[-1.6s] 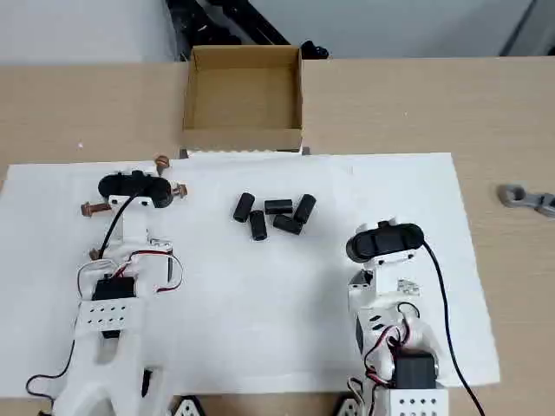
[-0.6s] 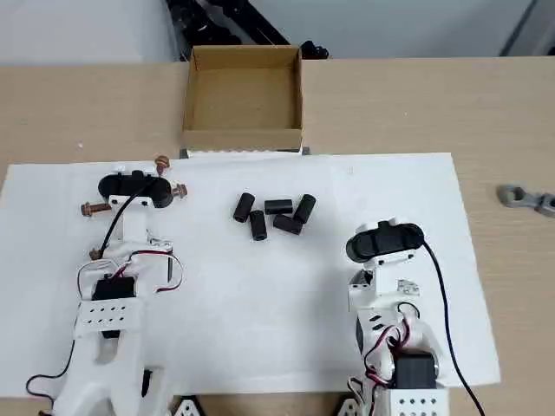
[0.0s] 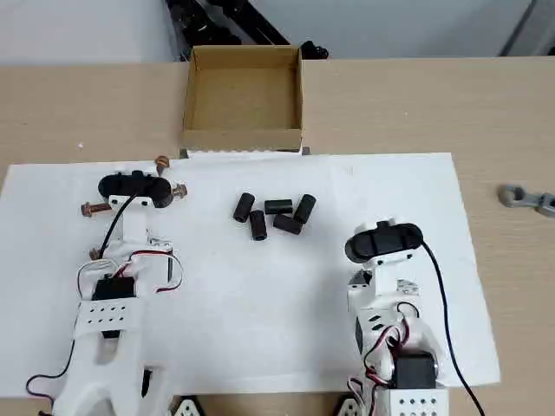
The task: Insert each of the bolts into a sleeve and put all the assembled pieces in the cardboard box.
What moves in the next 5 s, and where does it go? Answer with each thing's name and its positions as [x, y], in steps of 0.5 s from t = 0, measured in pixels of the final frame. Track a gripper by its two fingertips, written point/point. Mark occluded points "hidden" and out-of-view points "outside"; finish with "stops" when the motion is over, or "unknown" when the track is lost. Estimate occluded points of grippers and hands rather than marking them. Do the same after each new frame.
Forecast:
left gripper: [144, 227]/[153, 227] [144, 226]/[152, 226] [143, 225]/[152, 225] [144, 202]/[154, 202] [146, 173]/[156, 173] [140, 160]/[160, 160] [142, 172]/[167, 173] [140, 170]/[166, 172] [147, 169]/[165, 172] [148, 171]/[160, 174] [140, 170]/[152, 171]
right gripper: [363, 257]/[372, 255] [363, 257]/[372, 255] [363, 257]/[372, 255] [370, 247]/[379, 245] [378, 234]/[388, 233] [347, 185]/[358, 183] [341, 196]/[354, 193] [338, 197]/[352, 194] [327, 199]/[343, 195] [323, 199]/[340, 196] [323, 198]/[340, 195]

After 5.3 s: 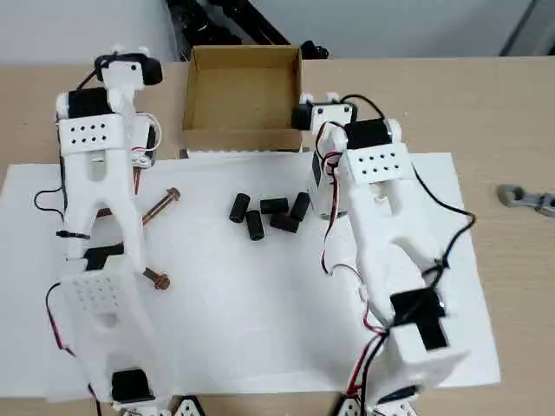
copper bolt: [139, 168] [129, 146] [92, 183] [71, 201] [68, 203] [68, 203] [65, 197] [58, 184] [51, 171] [115, 143] [172, 108]
black sleeve: [255, 225] [255, 225] [255, 225] [255, 225] [255, 225] [255, 225] [258, 215] [265, 190] [273, 165] [295, 205] [286, 197]
left gripper: [134, 161]/[146, 163] [121, 139]/[136, 137] [84, 178]/[98, 176] [63, 197]/[78, 194] [59, 199]/[74, 196] [59, 199]/[74, 196] [56, 195]/[71, 191] [49, 183]/[64, 180] [41, 172]/[58, 168] [106, 141]/[122, 139] [162, 103]/[179, 102]
right gripper: [323, 197]/[341, 193] [323, 179]/[343, 175] [266, 203]/[290, 199] [242, 215]/[267, 210] [242, 218]/[265, 214] [245, 221]/[264, 217] [249, 214]/[266, 210] [254, 193]/[275, 187] [260, 172]/[284, 164] [279, 212]/[305, 202] [270, 200]/[296, 187]

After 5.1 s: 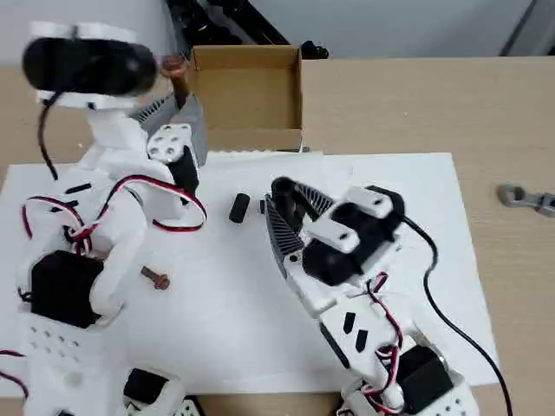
copper bolt: [183, 101] [256, 106] [264, 127] [267, 131] [277, 133] [284, 137] [291, 140] [293, 144] [284, 141] [287, 144] [289, 155]
left gripper: [173, 95]/[191, 94] [248, 101]/[265, 103] [257, 125]/[274, 129] [259, 128]/[277, 133] [270, 131]/[289, 135] [276, 133]/[295, 138] [283, 135]/[301, 140] [286, 139]/[303, 144] [277, 134]/[296, 139] [280, 137]/[298, 141] [282, 148]/[299, 154]
right gripper: [268, 198]/[294, 184] [263, 194]/[286, 179] [263, 194]/[286, 179] [277, 187]/[298, 172] [277, 192]/[297, 177] stops

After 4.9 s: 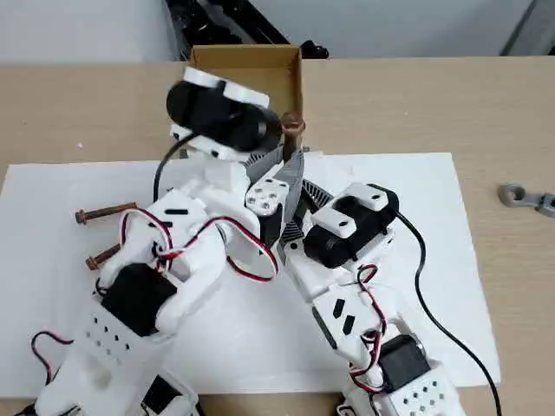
copper bolt: [289, 153] [289, 165] [285, 200] [301, 169] hidden hidden hidden [274, 106] stops
black sleeve: hidden hidden hidden [301, 176] hidden hidden hidden hidden hidden hidden [276, 117]
left gripper: [282, 146]/[299, 152] [281, 159]/[298, 164] [267, 163]/[310, 172] [211, 151]/[258, 154] [160, 171]/[192, 173] [120, 186]/[139, 188] [123, 187]/[141, 189] [128, 190]/[143, 192] [127, 197]/[143, 199] [106, 199]/[129, 199] [84, 201]/[115, 199]
right gripper: [278, 195]/[300, 179] [279, 197]/[301, 181] [278, 209]/[299, 193] [287, 166]/[313, 156] [267, 118]/[288, 110] [256, 83]/[273, 78] [266, 98]/[284, 95] [263, 98]/[290, 92] [269, 104]/[297, 99] [284, 128]/[311, 124] [300, 152]/[325, 149]

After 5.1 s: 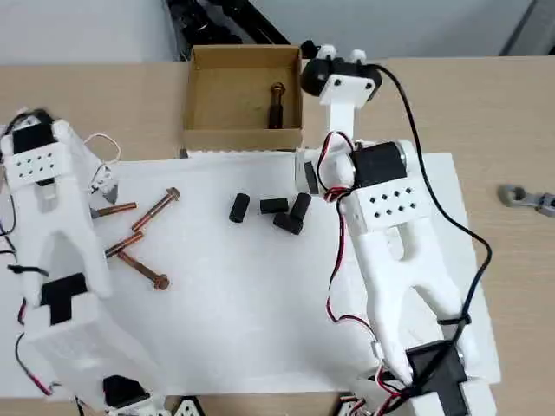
copper bolt: [106, 211] [106, 211] [106, 213] [108, 218] [100, 214] [92, 183] [89, 142] [73, 129] [73, 131] [74, 133] [86, 132]
left gripper: [80, 201]/[113, 199] [88, 220]/[102, 201] [90, 222]/[101, 203] [93, 229]/[100, 213] [87, 218]/[94, 206] [81, 183]/[91, 173] [79, 140]/[92, 132] [63, 127]/[76, 119] [63, 128]/[77, 120] [63, 130]/[77, 122] [75, 127]/[89, 120]
right gripper: [304, 157]/[328, 153] [302, 159]/[326, 155] [302, 159]/[326, 155] [302, 159]/[326, 155] [285, 164]/[310, 164] [250, 180]/[274, 185] [230, 192]/[255, 199] [227, 198]/[251, 206] [228, 200]/[250, 207] [230, 202]/[248, 209] [237, 203]/[257, 205]

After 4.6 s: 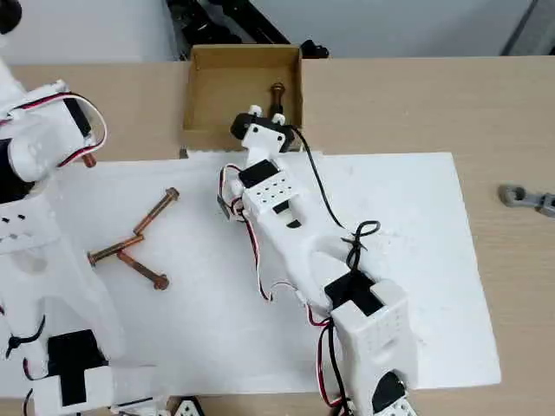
copper bolt: [74, 133] [89, 131] [104, 129] [132, 121] [179, 106] [227, 96] [277, 111] [290, 117] [306, 127] [323, 139] [326, 136]
black sleeve: [239, 208] [249, 203] [259, 197] [270, 197] [284, 204] [295, 208] [294, 206] [300, 192] hidden hidden hidden
left gripper: [63, 130]/[77, 122] [78, 126]/[93, 119] [93, 123]/[108, 116] [121, 112]/[138, 106] [168, 90]/[191, 86] [216, 74]/[243, 75] [265, 86]/[292, 92] [279, 91]/[307, 97] [297, 102]/[326, 110] [317, 114]/[346, 123] [318, 112]/[349, 121]
right gripper: [231, 203]/[248, 209] [239, 203]/[259, 204] [247, 203]/[269, 200] [258, 205]/[281, 198] [271, 212]/[296, 202] [282, 216]/[306, 204] [280, 211]/[303, 196] [286, 199]/[310, 187] [294, 204]/[317, 190] [303, 205]/[326, 190] [305, 202]/[330, 187]

